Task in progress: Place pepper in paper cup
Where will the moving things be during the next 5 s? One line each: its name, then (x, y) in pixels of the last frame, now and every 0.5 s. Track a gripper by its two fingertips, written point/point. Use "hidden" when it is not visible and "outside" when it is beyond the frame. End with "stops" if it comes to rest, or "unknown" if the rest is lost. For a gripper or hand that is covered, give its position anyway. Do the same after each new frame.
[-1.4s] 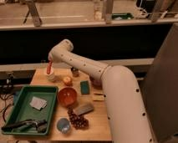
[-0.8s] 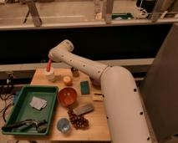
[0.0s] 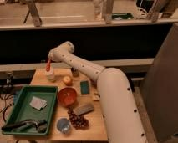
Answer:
robot's right gripper: (51, 60)/(50, 59) (51, 60)/(50, 59) (51, 60)/(50, 60) (50, 61)/(49, 60) (49, 61)/(48, 60) (51, 62)/(46, 60) (50, 62)/(47, 61) stops

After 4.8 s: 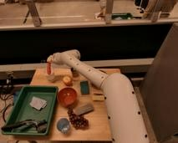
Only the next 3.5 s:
robot's right gripper: (51, 63)/(48, 62) (50, 62)/(49, 62) (48, 62)/(47, 62) (47, 62)/(47, 62) (47, 63)/(47, 63) (49, 64)/(45, 63) (51, 65)/(42, 63) (51, 65)/(43, 64)

